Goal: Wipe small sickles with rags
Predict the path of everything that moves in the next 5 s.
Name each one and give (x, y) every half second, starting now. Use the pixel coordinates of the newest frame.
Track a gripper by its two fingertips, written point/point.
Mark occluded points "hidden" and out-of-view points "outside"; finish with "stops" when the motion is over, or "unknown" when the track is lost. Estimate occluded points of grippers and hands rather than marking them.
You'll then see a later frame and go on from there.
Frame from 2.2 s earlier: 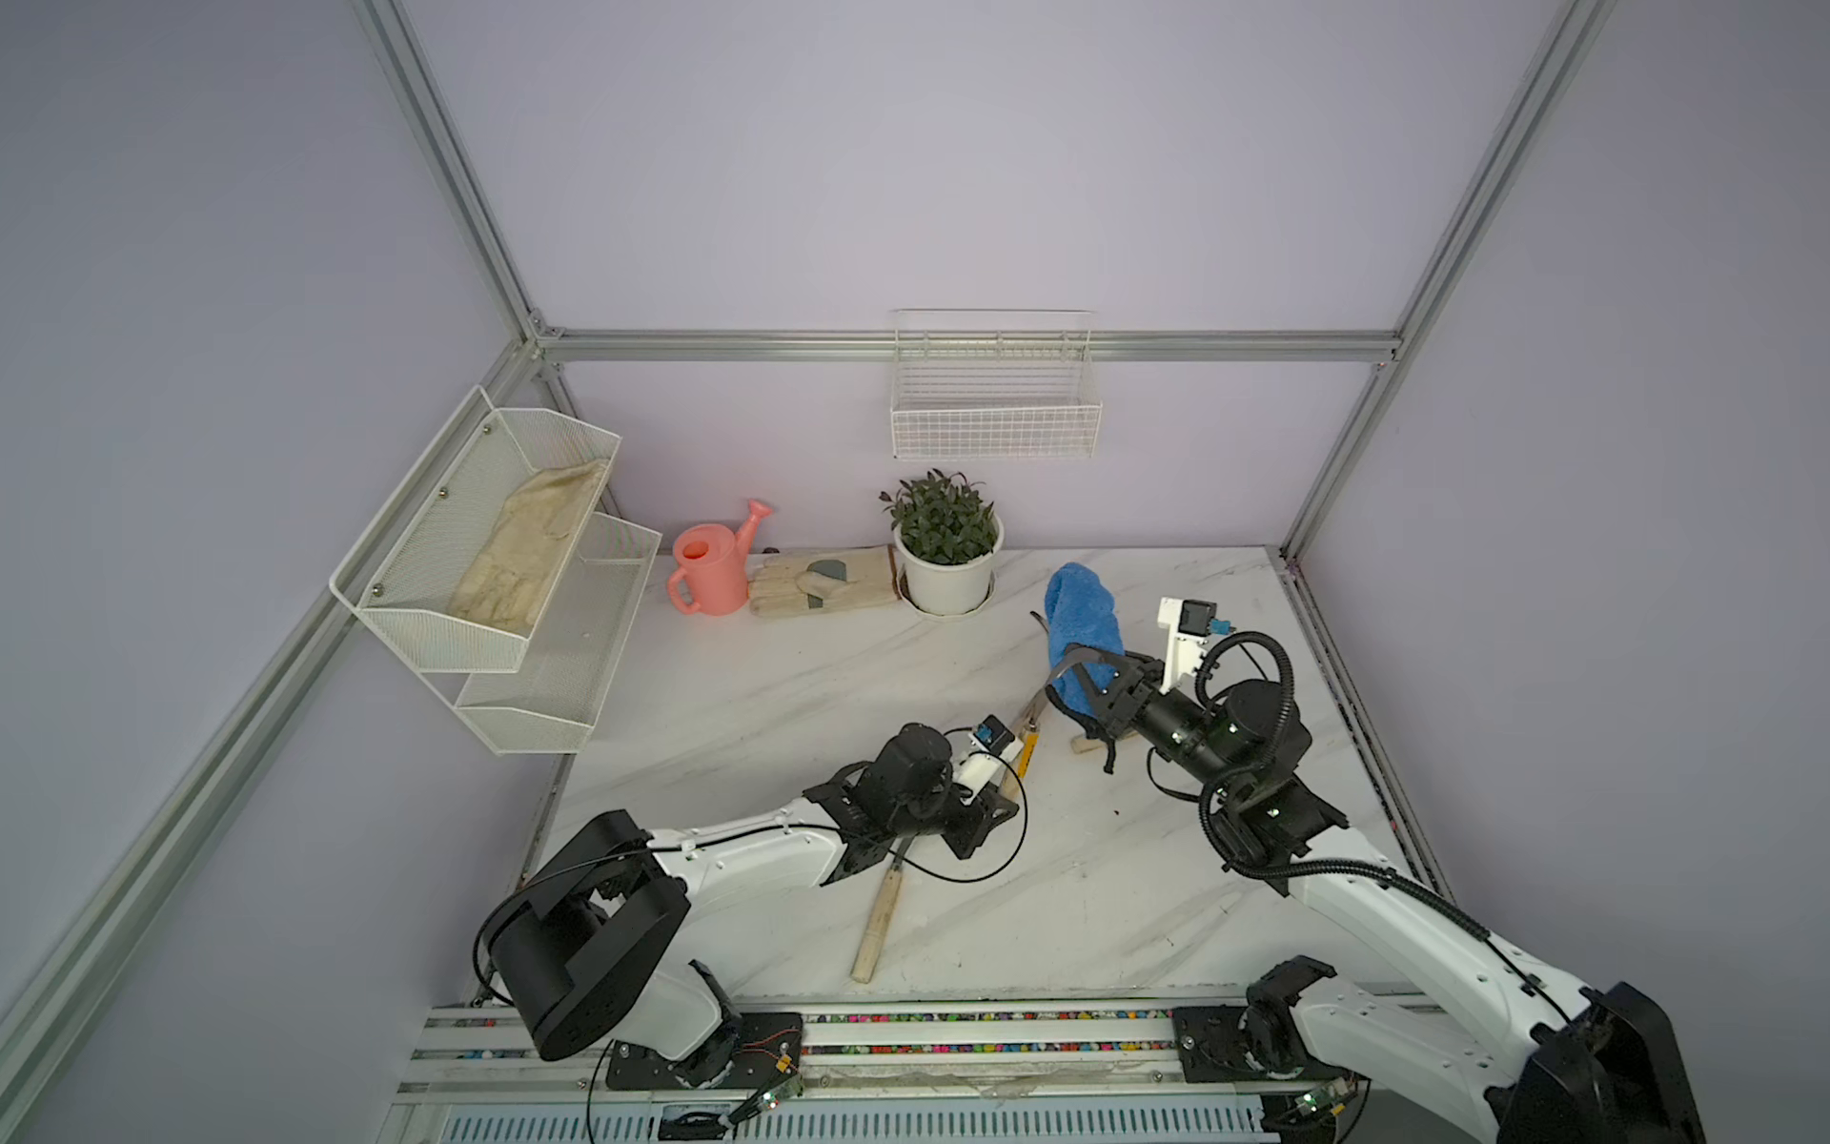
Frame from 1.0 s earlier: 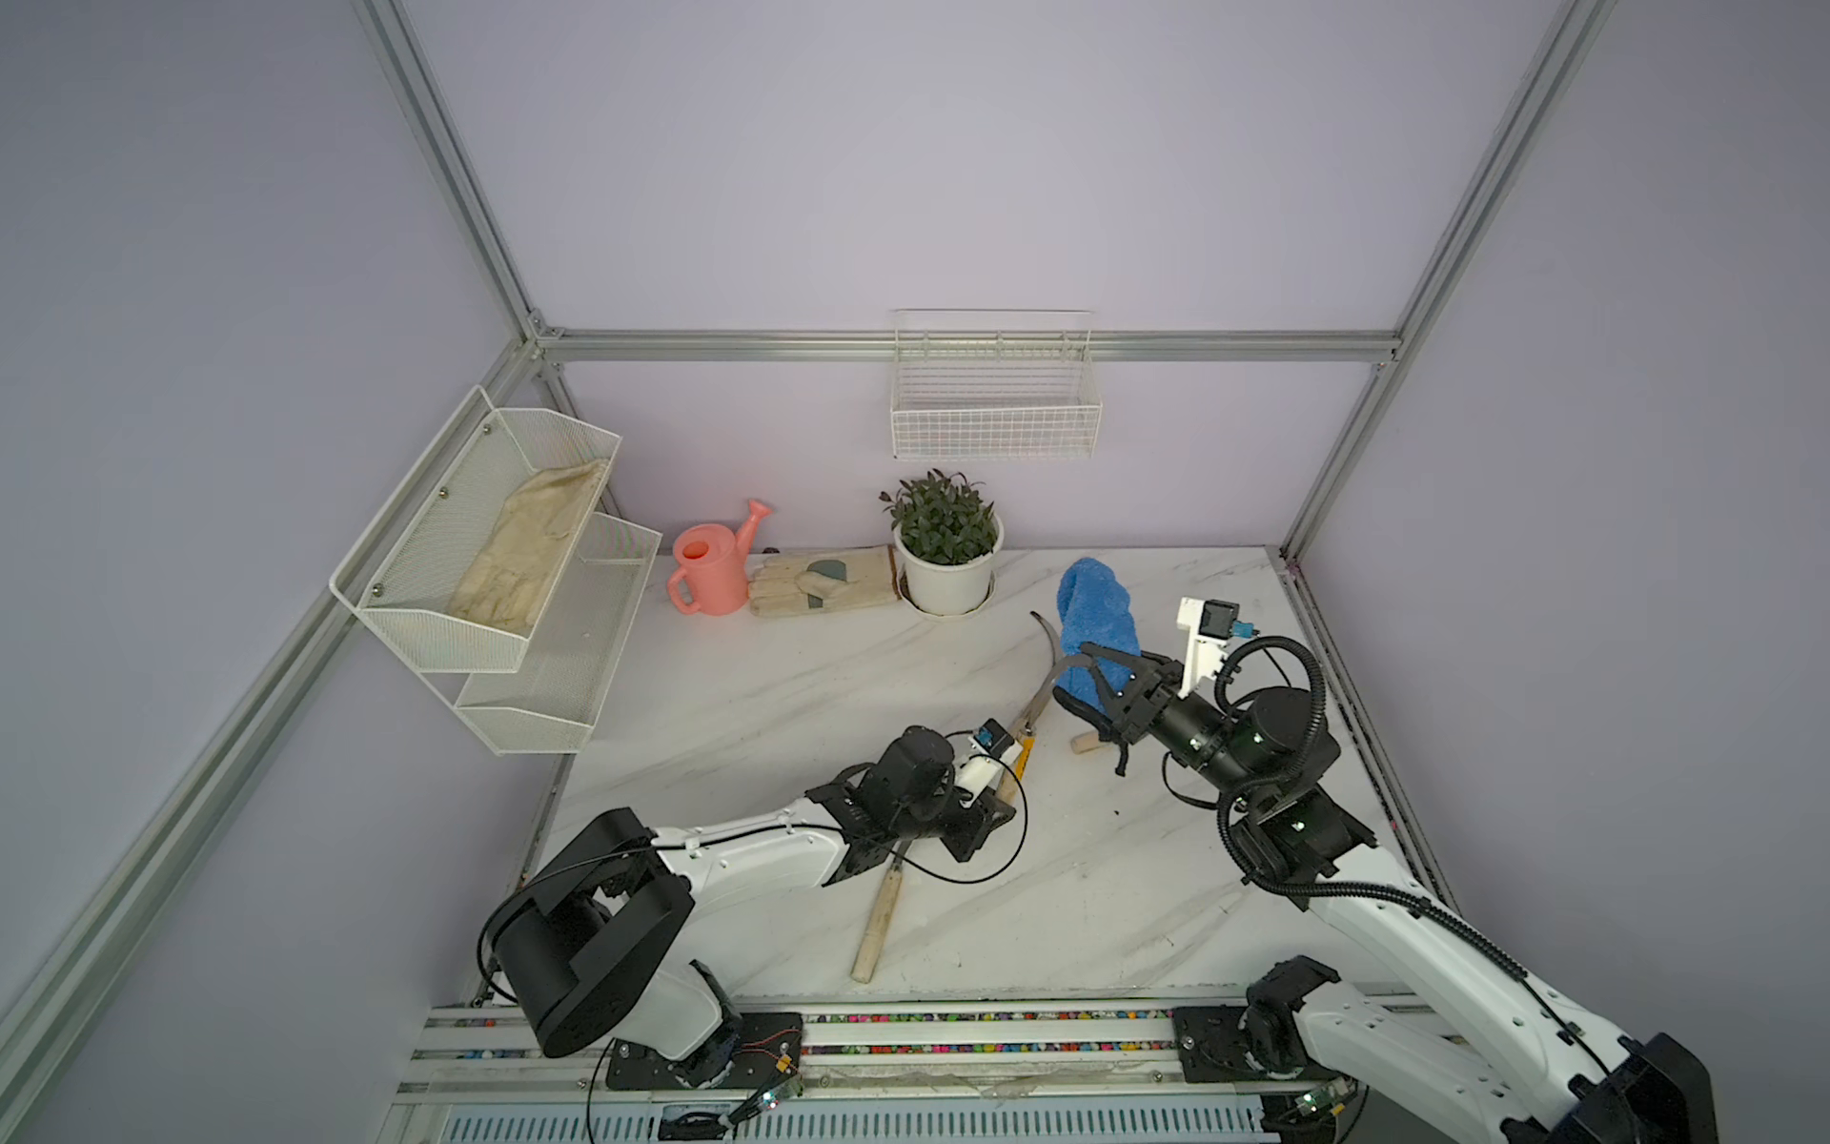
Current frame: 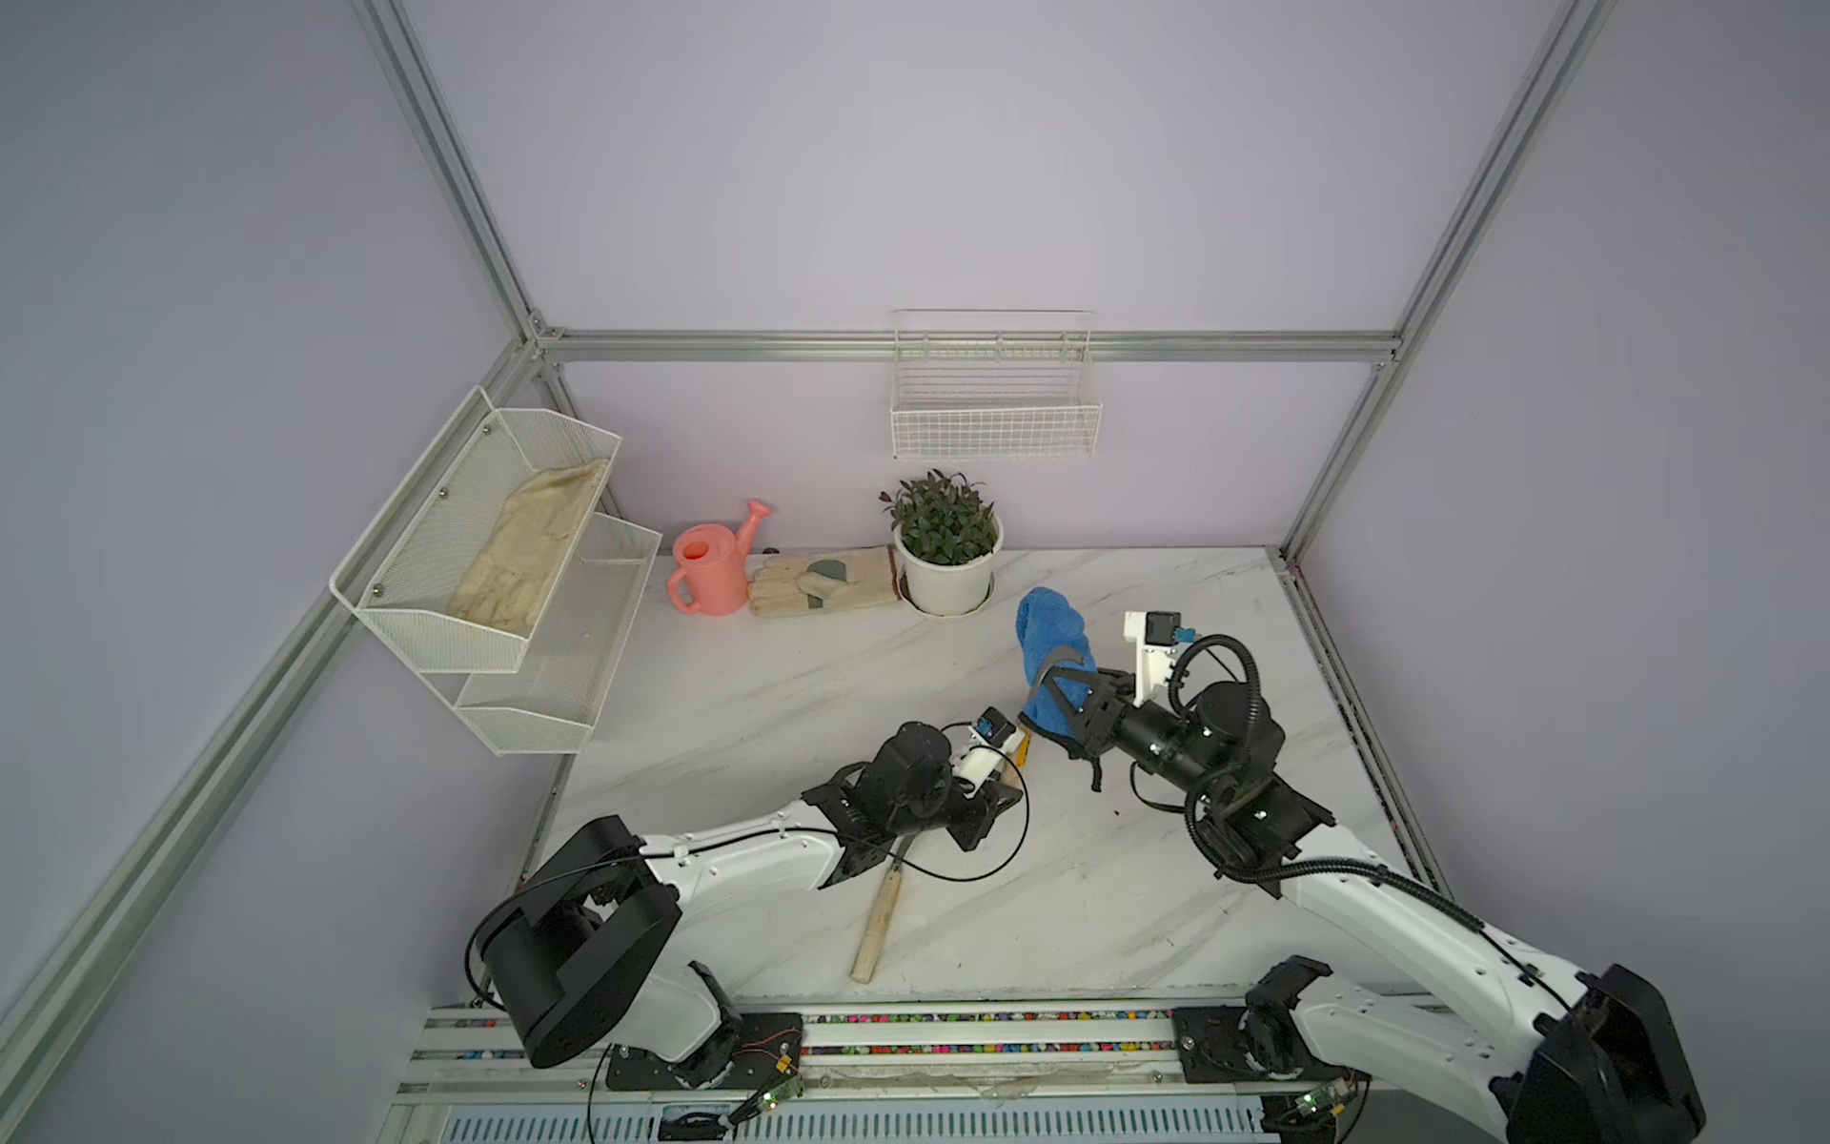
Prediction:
blue rag: (1055, 658) (1151, 678) (1188, 684) (1190, 706) (1191, 752) (1186, 761) (1192, 756) (1197, 750) (1205, 742) stops
small sickle with wooden handle: (1038, 715) (1044, 715) (1082, 742) (1126, 770) (1142, 778) stops
robot's left gripper: (1008, 784)/(1017, 795) (1008, 787)/(1017, 798) (1023, 809)/(1032, 820) (1038, 818)/(1045, 831) (1046, 827)/(1053, 840) (1048, 830)/(1055, 843) (1060, 816)/(1067, 829) (1071, 789)/(1085, 815) (1060, 752)/(1088, 792) (977, 739)/(1015, 764) (883, 749)/(953, 770)
robot's right gripper: (1041, 671)/(1048, 668) (1123, 677)/(1127, 670) (1192, 702)/(1198, 696) (1187, 699)/(1199, 703) (1185, 749)/(1197, 755) (1179, 757)/(1190, 764) (1185, 758)/(1195, 765) (1184, 748)/(1194, 756) (1199, 729)/(1207, 736) stops

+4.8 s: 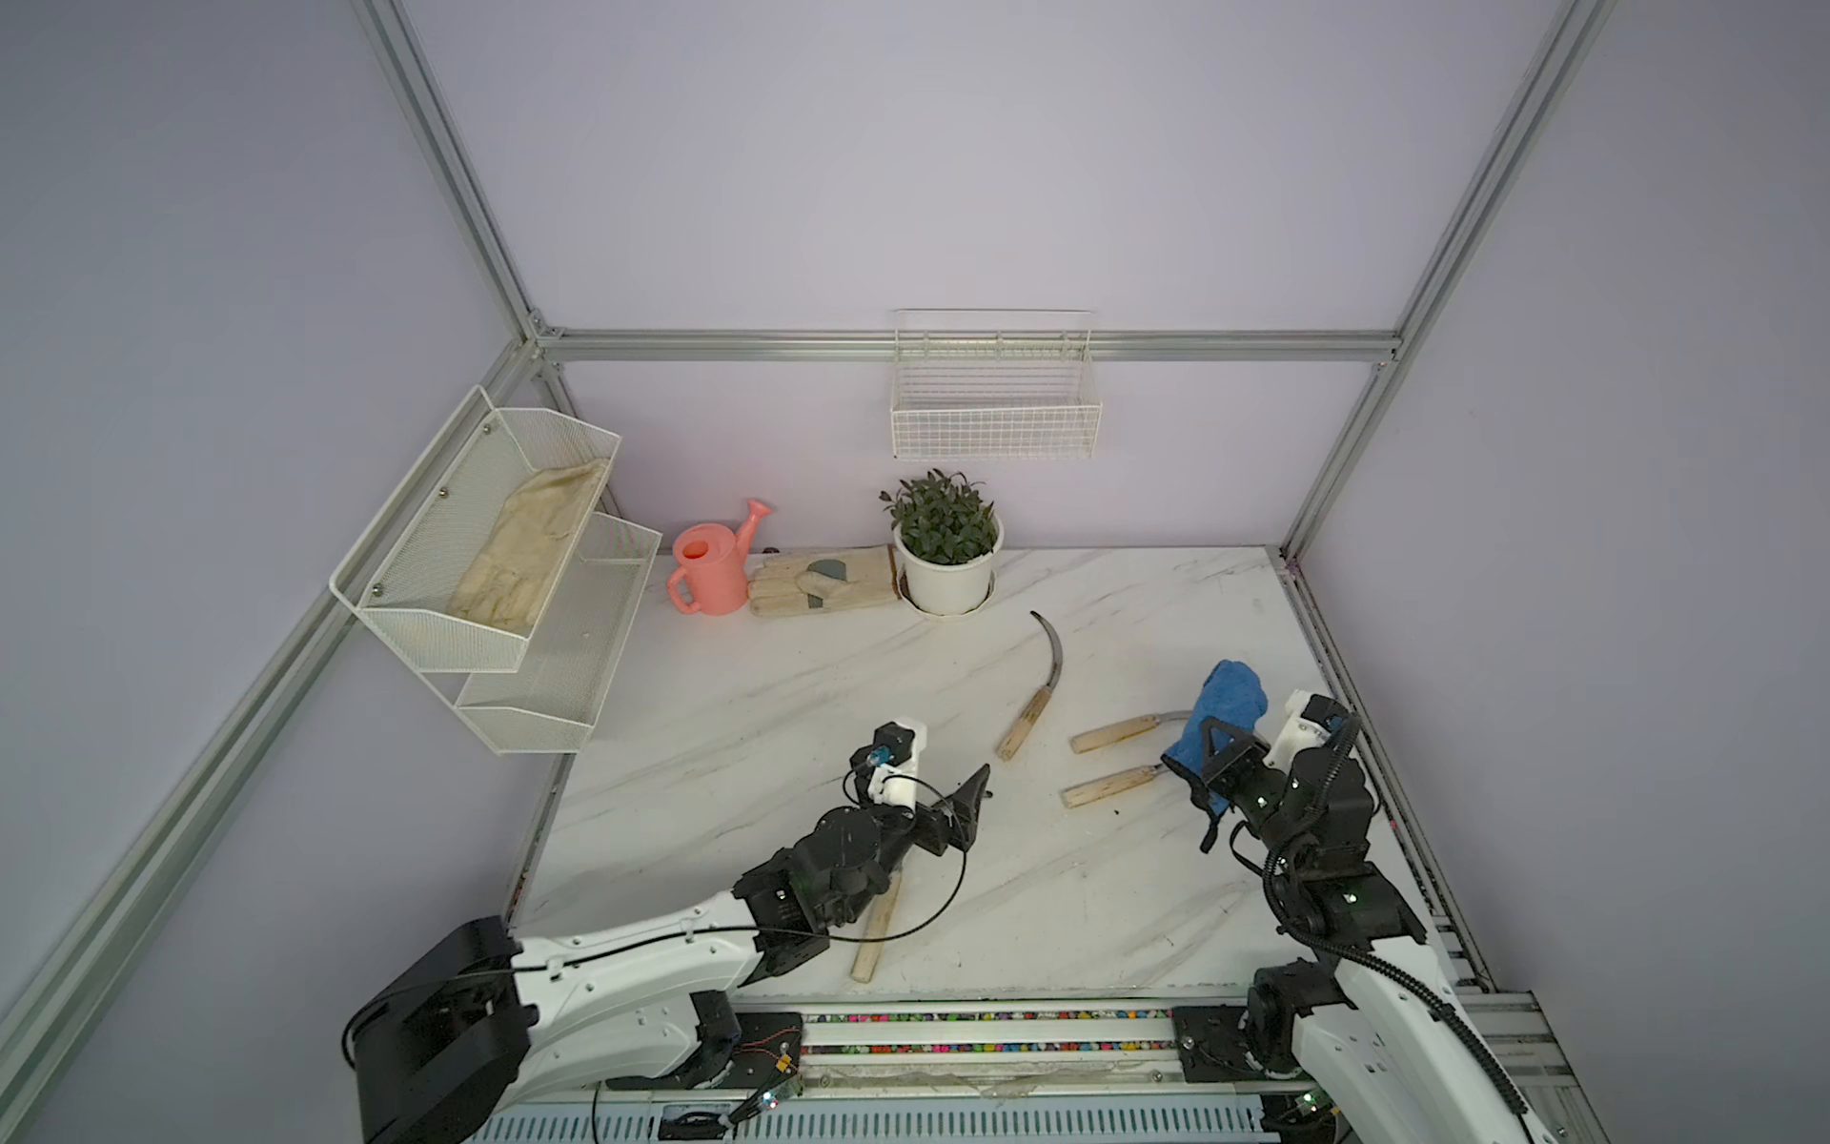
blue rag: (1215, 729) (1201, 726) (1199, 732) (1197, 738) (1195, 744) (1156, 744) (1116, 744) (1090, 757) (1084, 789) stops
small sickle with wooden handle: (898, 881) (898, 881) (898, 881) (898, 881) (898, 881) (938, 857) (979, 832) (1024, 830) (1075, 861) (1067, 847) (1064, 836)
robot's left gripper: (916, 737)/(987, 769) (865, 844)/(923, 858) (838, 941)/(890, 957) (849, 950)/(888, 961) (849, 962)/(877, 970) (849, 965)/(866, 969) (892, 909)/(908, 915) (954, 880)/(967, 891) (999, 890)/(1009, 905) (1002, 845)/(1011, 860) (994, 855)/(1002, 870)
robot's right gripper: (1209, 721)/(1217, 727) (1194, 722)/(1203, 728) (1189, 734)/(1197, 740) (1191, 739)/(1199, 744) (1187, 742)/(1195, 747) (1186, 741)/(1195, 746) (1150, 727)/(1158, 729) (1063, 760)/(1072, 759) (1070, 786)/(1082, 787) (1085, 788)/(1097, 789) (1088, 796)/(1100, 797)

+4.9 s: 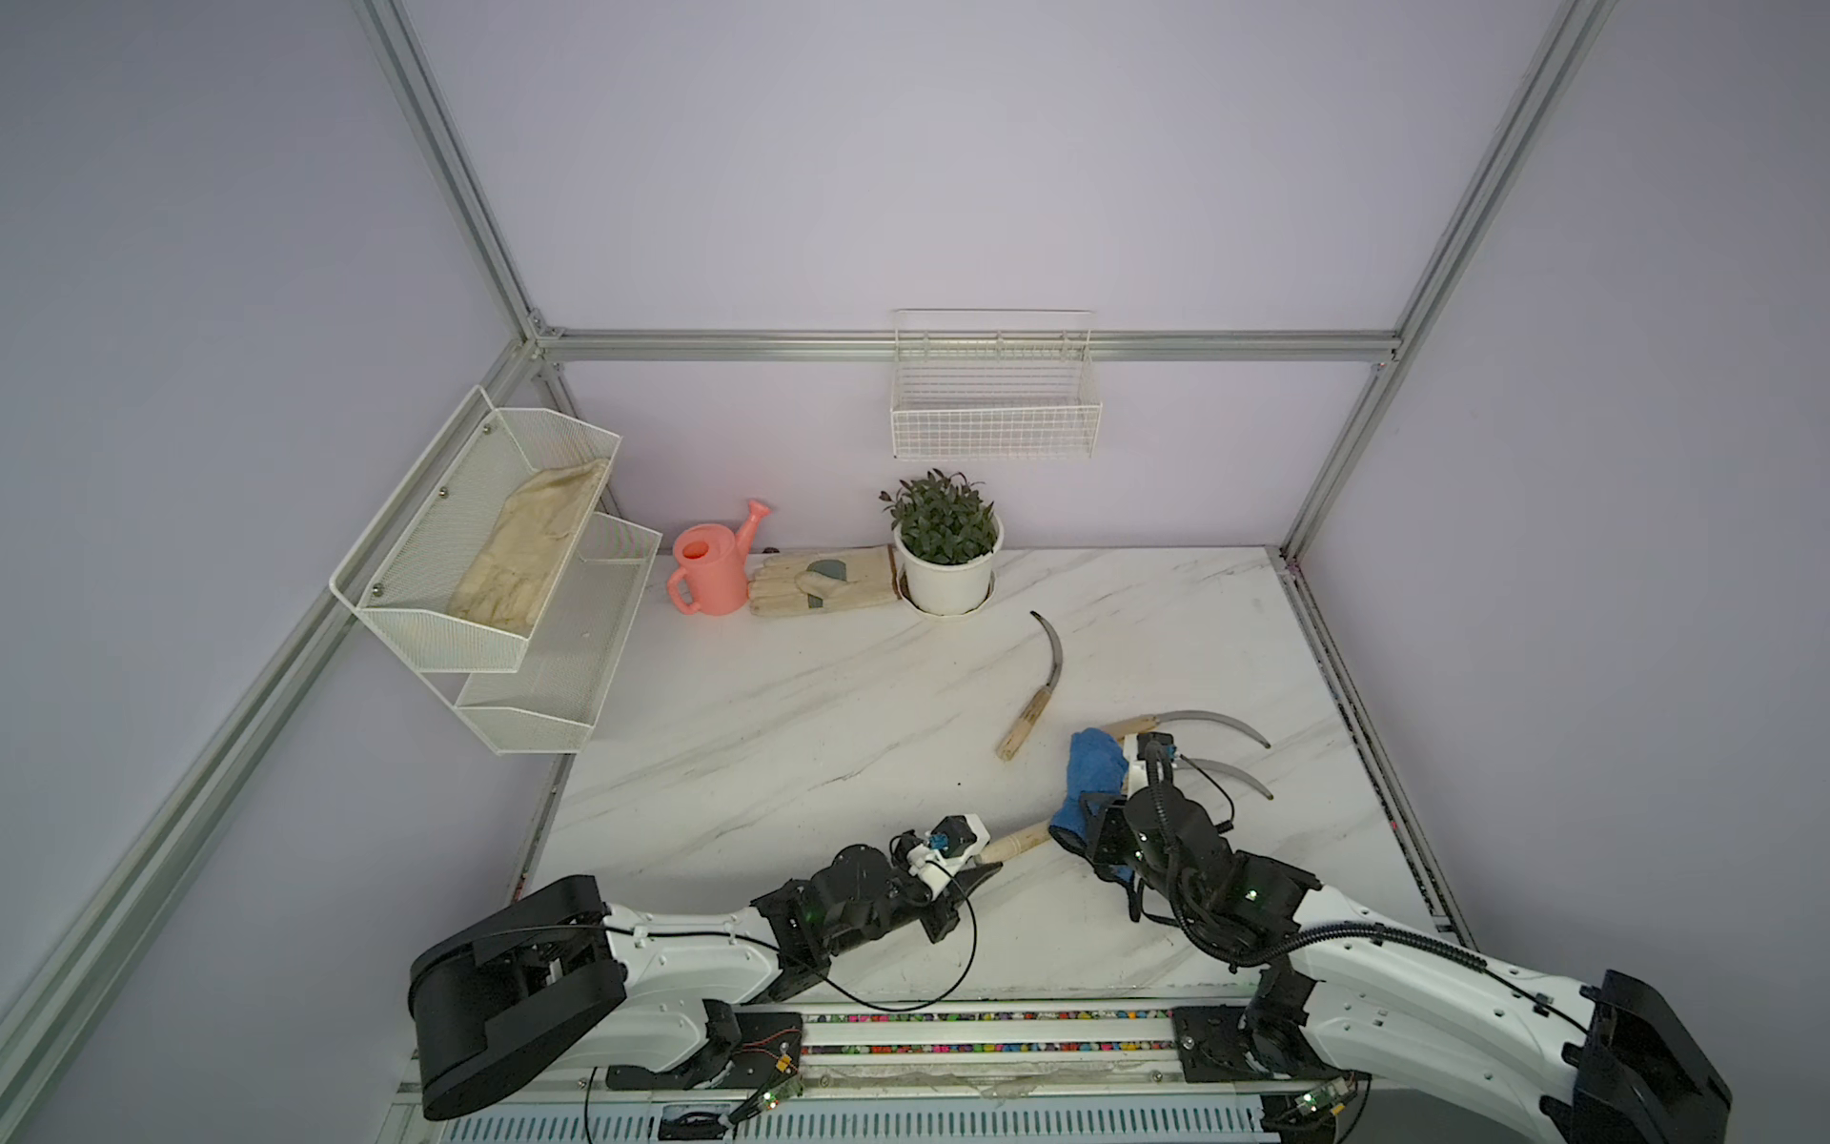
blue rag: (1092, 798) (1101, 798) (1035, 801) (1057, 799) (1051, 797) (1020, 795) (1038, 799) (1043, 799) (1022, 795) (1001, 791) (1030, 795)
robot's right gripper: (1085, 795)/(1097, 796) (1094, 797)/(1106, 798) (1022, 808)/(1033, 807) (1016, 813)/(1027, 812) (1054, 805)/(1065, 806) (991, 810)/(1001, 808) (1057, 814)/(1067, 815) (976, 811)/(986, 809) (1032, 812)/(1042, 813) (995, 808)/(1005, 807) (1014, 799)/(1024, 800)

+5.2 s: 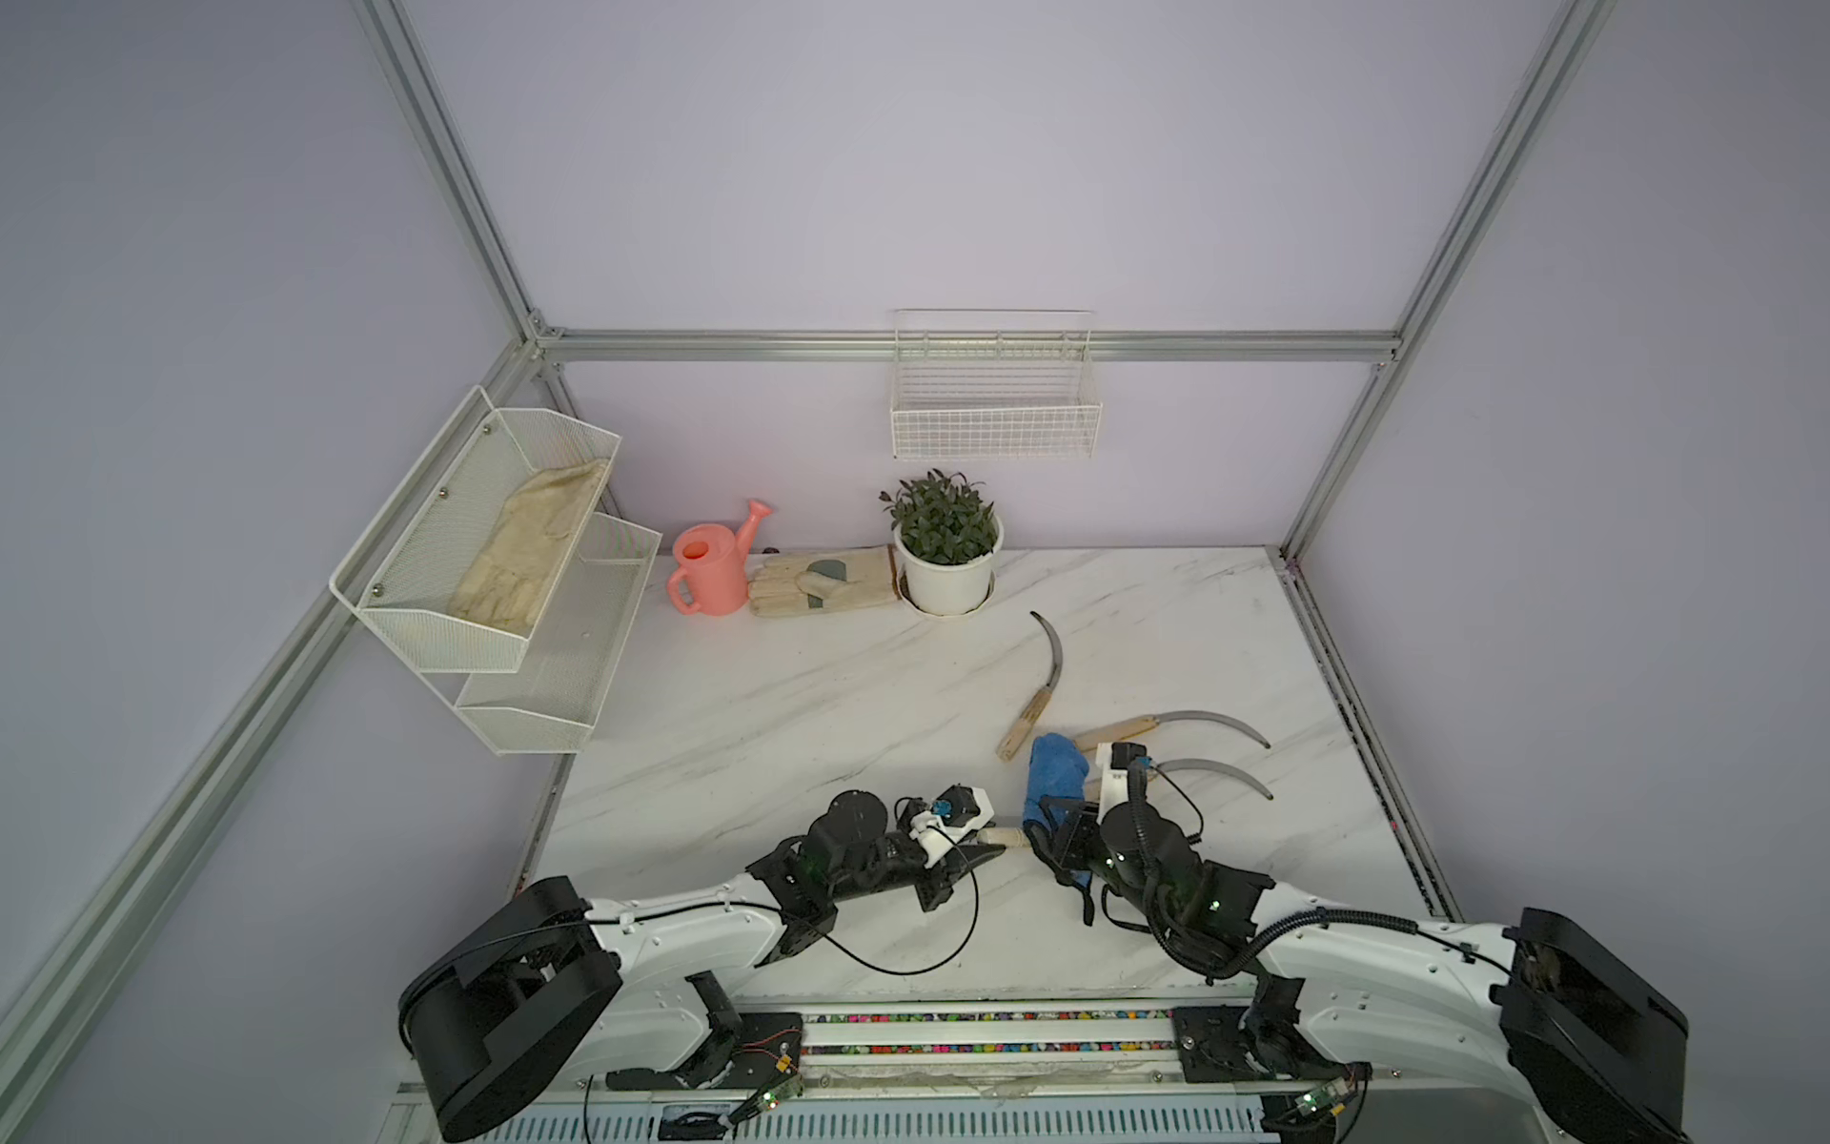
blue rag: (1055, 798) (984, 781) (1032, 791) (1088, 795) (1106, 805) (1148, 821) (1138, 821) (1142, 825) (1154, 829) (1154, 833) (1137, 835)
robot's right gripper: (1043, 802)/(1054, 804) (968, 799)/(979, 797) (1035, 798)/(1045, 799) (1085, 792)/(1095, 793) (1092, 805)/(1103, 807) (1149, 817)/(1159, 825) (1144, 828)/(1155, 836) (1047, 796)/(1058, 800) (1130, 816)/(1140, 824) (1161, 839)/(1171, 848) (1133, 824)/(1144, 831)

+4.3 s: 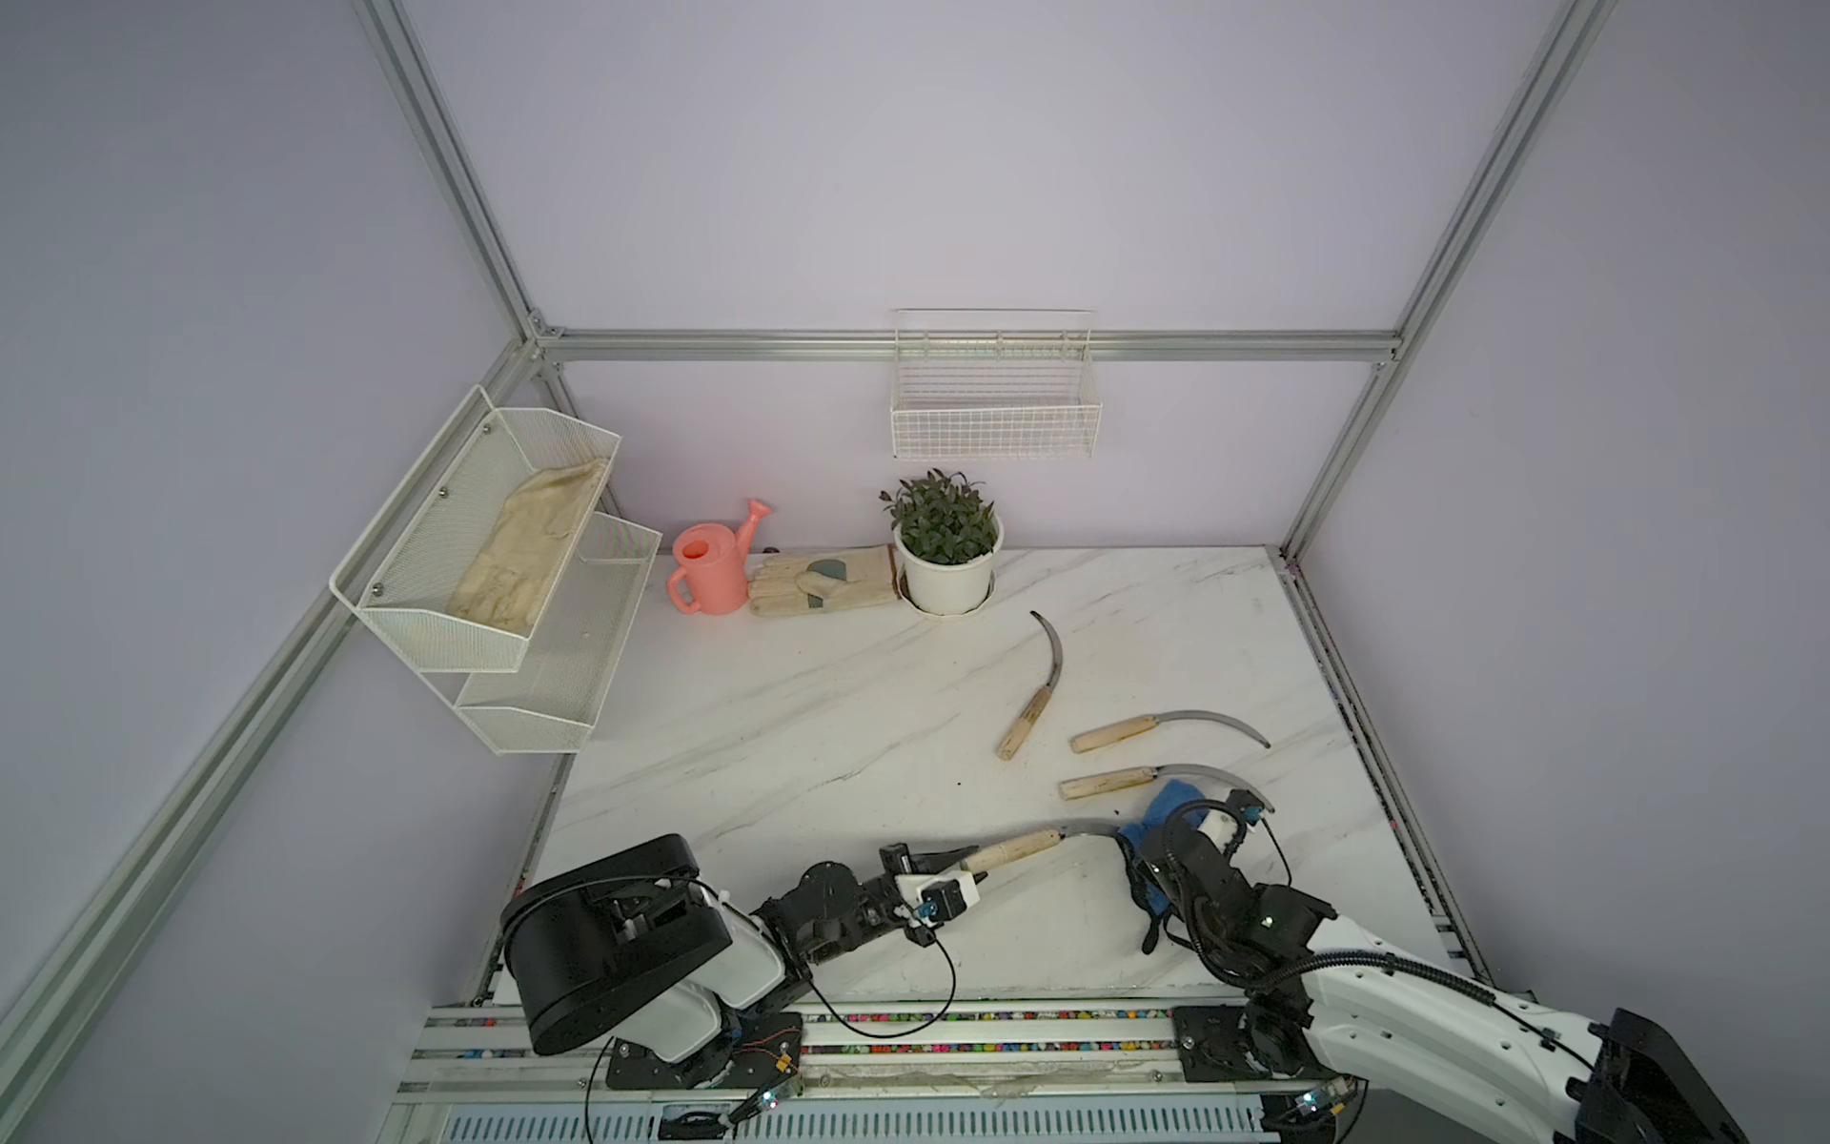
blue rag: (1161, 832) (1144, 834) (1126, 836) (1120, 837) (1159, 831) (1186, 828) (1166, 835) (1119, 822) (1067, 804) (1091, 806) (1144, 816)
small sickle with wooden handle: (1049, 844) (1039, 829) (1029, 815) (1022, 805) (1031, 811) (1039, 816) (1042, 819) (1042, 821) (1036, 818) (1041, 819) (1034, 804)
robot's right gripper: (1154, 833)/(1164, 842) (1154, 836)/(1164, 844) (1052, 800)/(1062, 804) (1126, 842)/(1136, 849) (1145, 828)/(1155, 835) (1173, 830)/(1184, 837) (1158, 839)/(1168, 847) (1125, 807)/(1134, 813) (1039, 799)/(1049, 801) (1099, 804)/(1110, 810) (1144, 813)/(1155, 820)

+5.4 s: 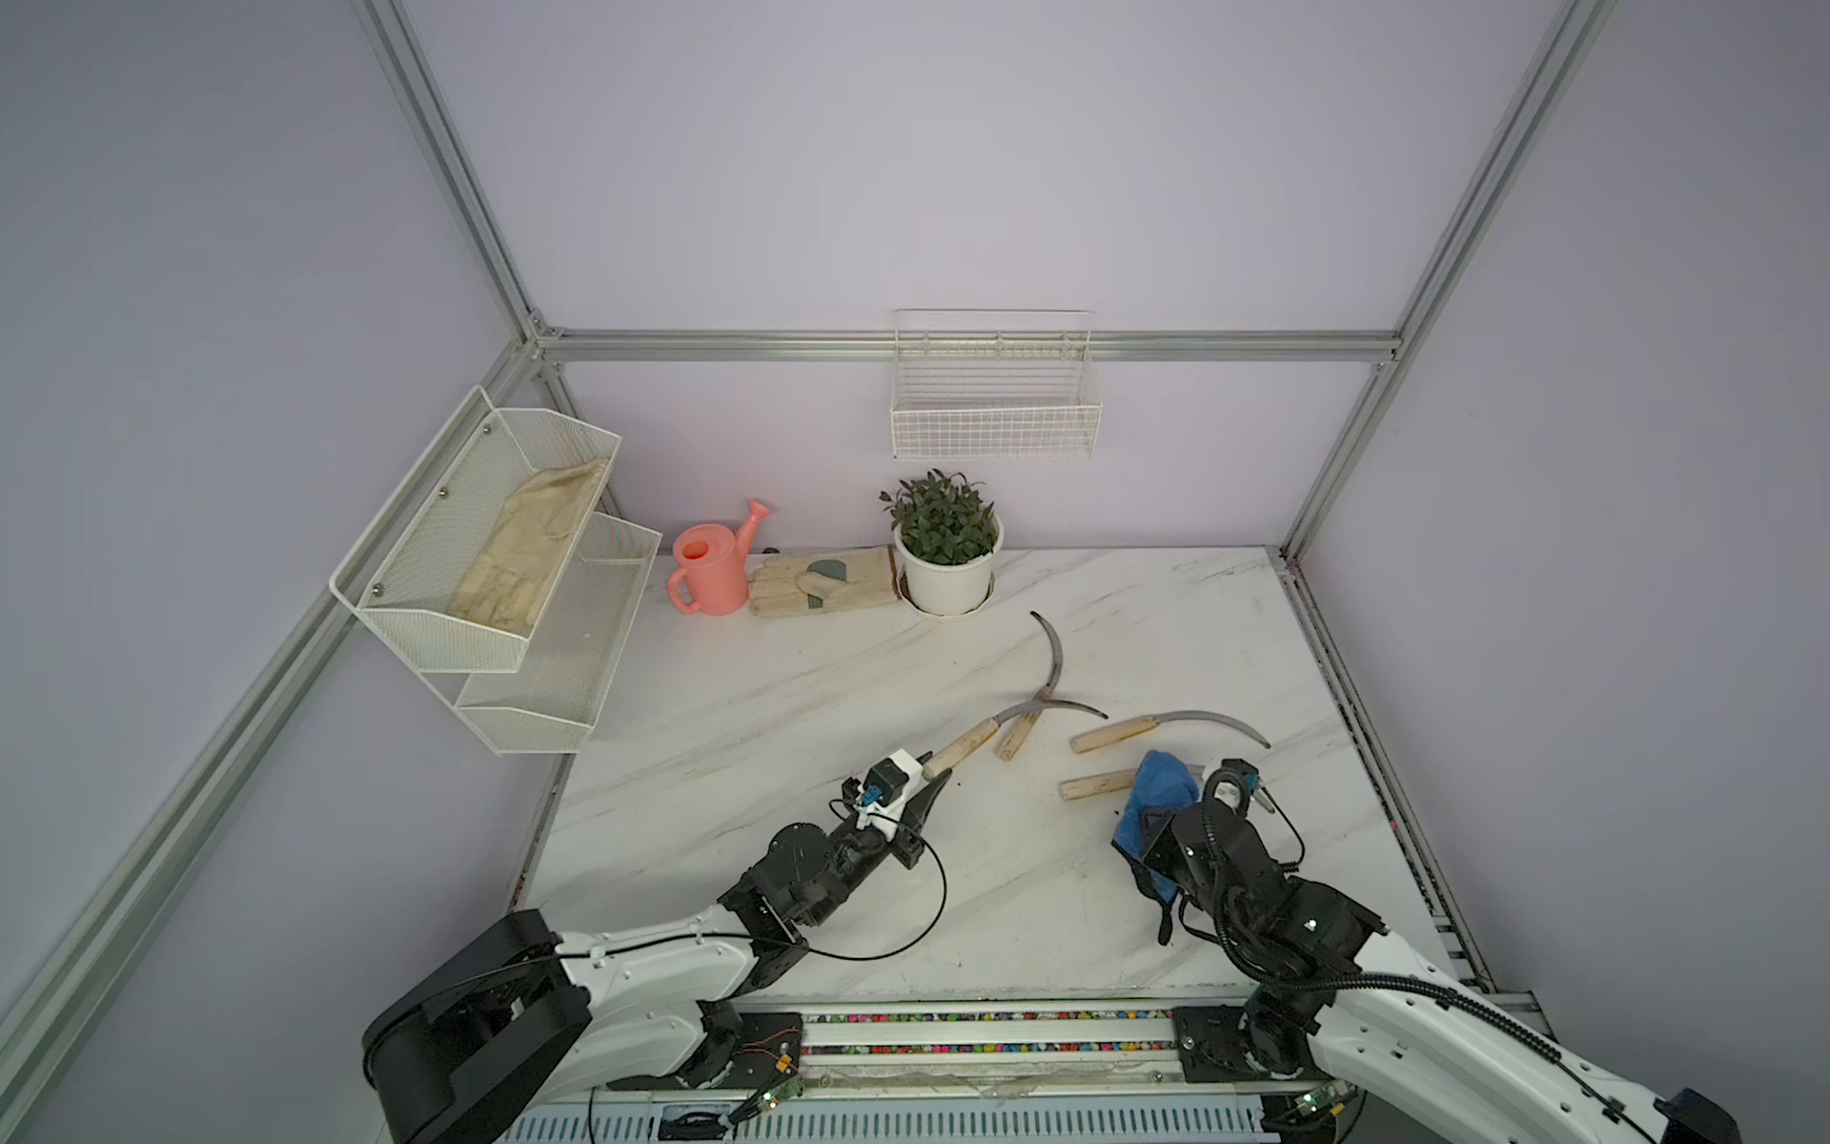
blue rag: (1155, 818) (1078, 827) (1067, 789) (1047, 746) (1024, 730) (1006, 723) (1003, 747) (975, 789) (956, 798) stops
small sickle with wooden handle: (998, 726) (1041, 746) (1059, 736) (1055, 705) (1025, 697) (1002, 694) (977, 693) stops
robot's left gripper: (935, 760)/(948, 771) (965, 755)/(977, 764) (979, 776)/(989, 786) (985, 786)/(995, 796) (982, 791)/(992, 800) (978, 792)/(989, 801) (947, 781)/(958, 790) (947, 776)/(959, 786) stops
robot's right gripper: (1145, 812)/(1156, 818) (1068, 823)/(1080, 826) (1050, 792)/(1061, 795) (1027, 733)/(1038, 735) (996, 726)/(1008, 726) (986, 728)/(998, 727) (1012, 739)/(1023, 740) (948, 800)/(958, 799) (947, 806)/(954, 802) (925, 831)/(932, 825) (938, 822)/(946, 817)

